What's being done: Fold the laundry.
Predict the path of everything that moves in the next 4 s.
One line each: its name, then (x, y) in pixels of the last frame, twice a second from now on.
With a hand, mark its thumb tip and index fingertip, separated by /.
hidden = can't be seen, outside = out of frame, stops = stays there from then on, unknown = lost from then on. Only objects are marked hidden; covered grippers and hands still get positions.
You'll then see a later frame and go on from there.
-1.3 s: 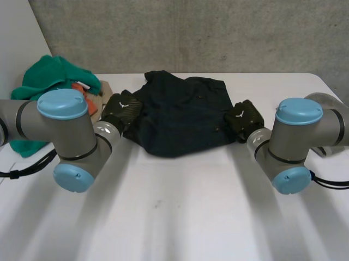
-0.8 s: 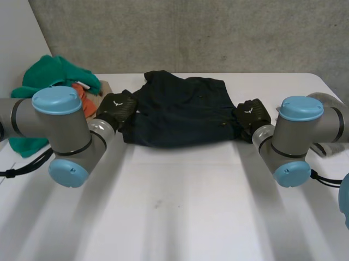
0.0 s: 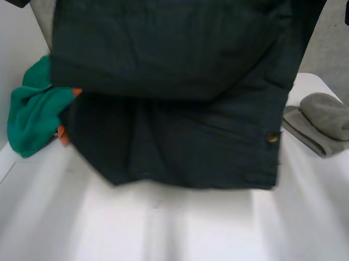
dark navy shorts: (179, 82) (183, 171) (182, 172) (176, 166) (175, 161) (187, 135) (191, 120) (187, 121) (184, 121)
left black robot hand: outside (122, 88)/(123, 44) (125, 180)/(140, 144) (123, 230)/(143, 187) (123, 216)/(136, 185) (108, 129)/(116, 117) (103, 100)/(110, 90) (114, 131)/(120, 118) (122, 155)/(127, 140)
right black robot hand: outside (235, 87)/(234, 41) (259, 174)/(239, 137) (258, 205)/(233, 172) (244, 182)/(229, 162) (268, 115)/(260, 105) (275, 93)/(268, 84) (254, 116)/(248, 105) (238, 135)/(232, 123)

